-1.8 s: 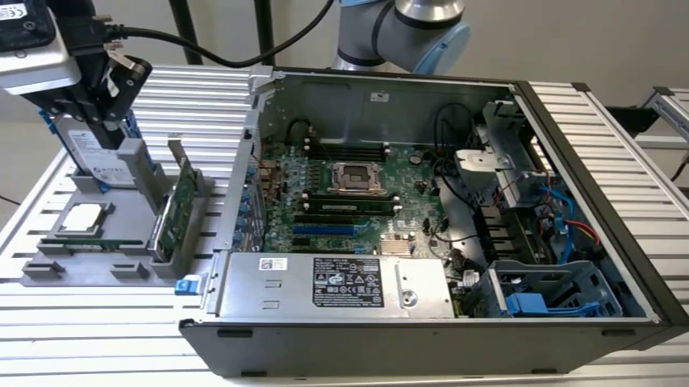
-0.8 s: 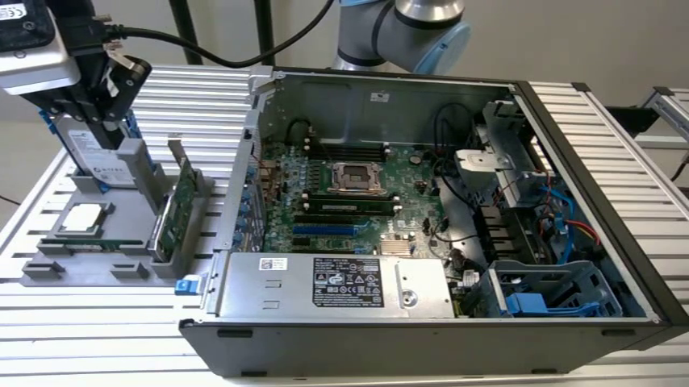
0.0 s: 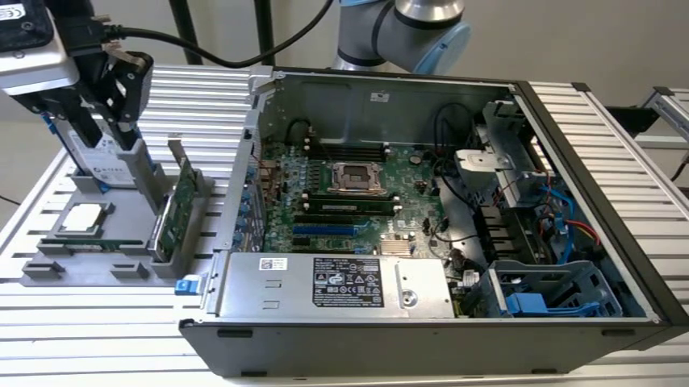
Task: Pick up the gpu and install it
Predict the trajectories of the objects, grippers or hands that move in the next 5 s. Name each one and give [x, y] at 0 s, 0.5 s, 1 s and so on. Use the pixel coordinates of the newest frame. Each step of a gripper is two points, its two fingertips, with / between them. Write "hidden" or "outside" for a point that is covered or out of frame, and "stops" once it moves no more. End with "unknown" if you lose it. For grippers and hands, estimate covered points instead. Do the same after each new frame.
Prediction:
gripper: [152, 139]/[64, 133] [152, 140]/[64, 134] [154, 143]/[67, 137] [156, 146]/[70, 140] [159, 149]/[73, 143] [160, 150]/[74, 145] [160, 151]/[75, 145] [161, 152]/[76, 147] [161, 154]/[77, 149] stops

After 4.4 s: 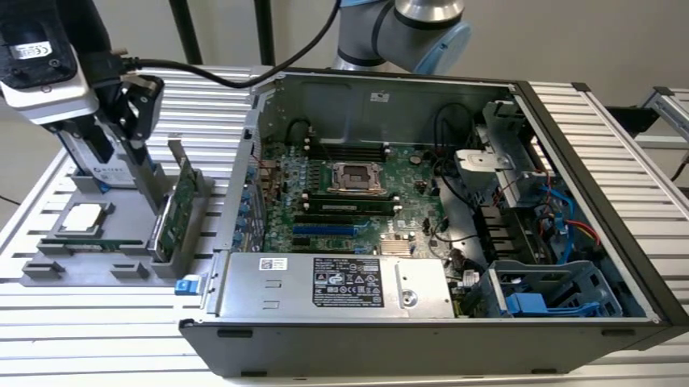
gripper: [162, 155]/[78, 150] [163, 157]/[80, 152] [165, 159]/[82, 154] [166, 161]/[83, 156] [167, 162]/[85, 157] [168, 164]/[87, 159] [170, 165]/[89, 160] [171, 167]/[90, 162] [172, 168]/[92, 164] [173, 170]/[94, 165] [175, 172]/[96, 167]

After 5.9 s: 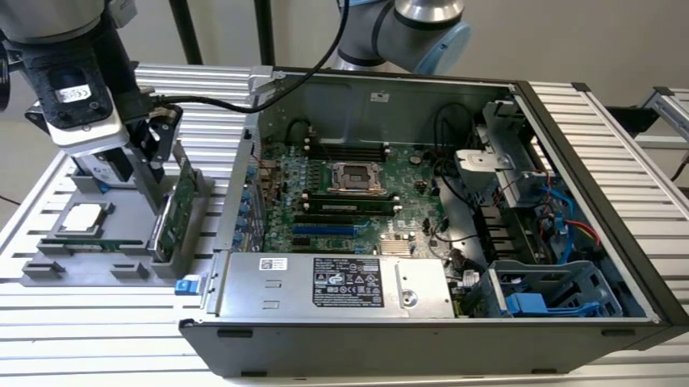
gripper: [178, 174]/[100, 170] [180, 176]/[102, 172] [181, 179]/[104, 174] [182, 181]/[106, 177] [182, 184]/[107, 180] [181, 187]/[107, 183] [182, 189]/[108, 185] [182, 192]/[109, 189] [184, 195]/[111, 192] [185, 197]/[113, 194] [186, 200]/[114, 197]

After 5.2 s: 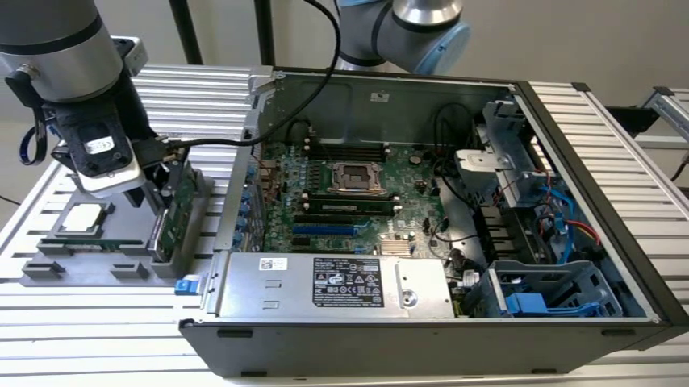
gripper: [186, 200]/[115, 198] [186, 203]/[116, 200] [187, 205]/[117, 202] [187, 207]/[118, 204] [188, 209]/[120, 206] [189, 210]/[121, 207] [190, 211]/[123, 208] [192, 211]/[125, 209] [193, 212]/[127, 210] stops

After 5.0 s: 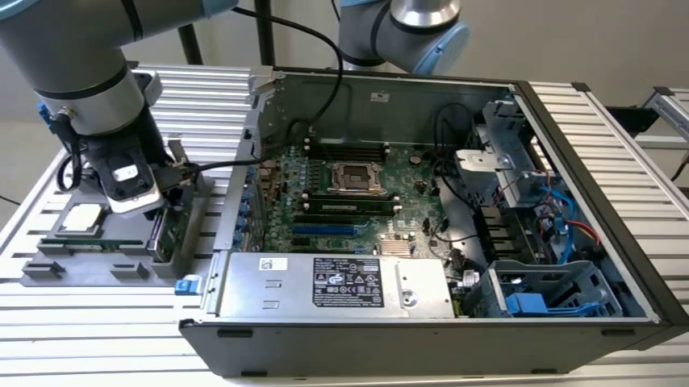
gripper: [195, 215]/[131, 212] [196, 216]/[132, 213] [197, 216]/[132, 214] [197, 216]/[132, 214] [193, 217]/[137, 215] [168, 220]/[168, 220] stops

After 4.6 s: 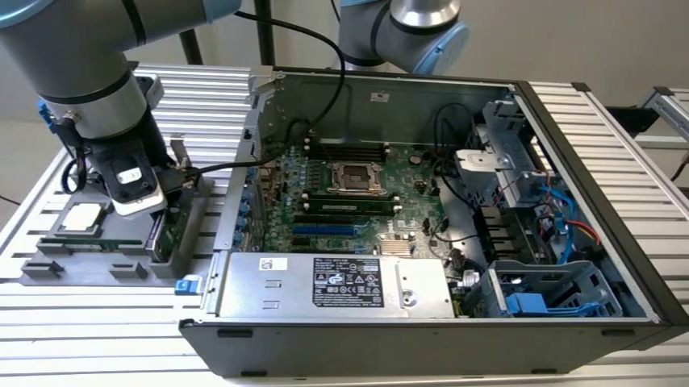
green graphics card: [173, 209] [173, 207] [171, 205] [170, 201] [167, 198] [165, 194] [164, 190] [162, 187] [160, 185] stops
gripper: [168, 220]/[168, 220] [167, 219]/[167, 219] [166, 217]/[166, 217] [165, 214]/[165, 214] [163, 211]/[163, 211] [162, 208]/[162, 208] [160, 206]/[160, 206] [159, 203]/[159, 203] [158, 200]/[158, 200] stops

